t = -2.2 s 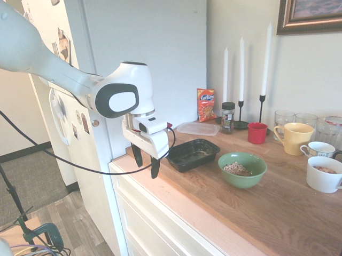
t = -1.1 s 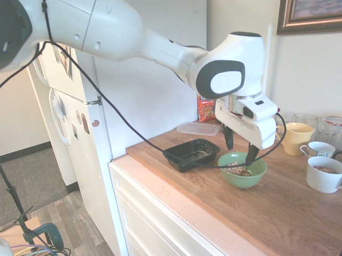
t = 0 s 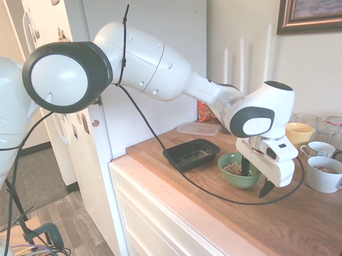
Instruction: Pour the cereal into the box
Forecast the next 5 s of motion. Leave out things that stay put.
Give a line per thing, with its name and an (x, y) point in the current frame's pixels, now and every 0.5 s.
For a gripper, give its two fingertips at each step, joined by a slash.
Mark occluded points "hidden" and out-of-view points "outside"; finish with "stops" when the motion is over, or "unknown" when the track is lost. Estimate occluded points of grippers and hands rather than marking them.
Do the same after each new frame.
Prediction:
green bowl: (242, 170) (240, 168) (238, 166) (238, 163) (237, 153) (234, 138) (227, 128) (218, 128) (215, 128) (210, 125) (208, 127)
cereal loops: (237, 170) (235, 169) (233, 167) (233, 164) hidden hidden hidden hidden hidden hidden hidden
gripper: (262, 196)/(246, 179) (256, 191)/(245, 179) (254, 180)/(248, 175) (251, 175)/(250, 174) (256, 164)/(256, 163) (253, 143)/(252, 143) (243, 130)/(242, 130) (231, 125)/(230, 125) (232, 119)/(232, 119) (222, 113)/(222, 114) (216, 114)/(216, 115)

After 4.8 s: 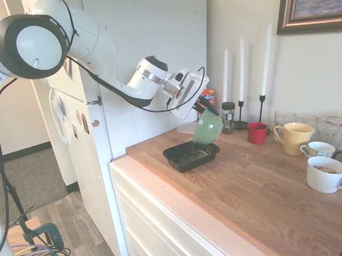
green bowl: (207, 126) (208, 127) (208, 124) (211, 124) (209, 125) (204, 121) (203, 117) (220, 122) (231, 132) (244, 152) (253, 166)
cereal loops: hidden (200, 142) (195, 149) (193, 154) stops
gripper: (217, 114)/(217, 114) (216, 114)/(216, 114) (213, 107)/(213, 108) (214, 109)/(214, 110) (209, 108)/(209, 109) (205, 105)/(205, 106) (210, 105)/(209, 105) (237, 116)/(236, 116) (246, 137)/(245, 137) (259, 164)/(258, 163) (268, 179)/(267, 178)

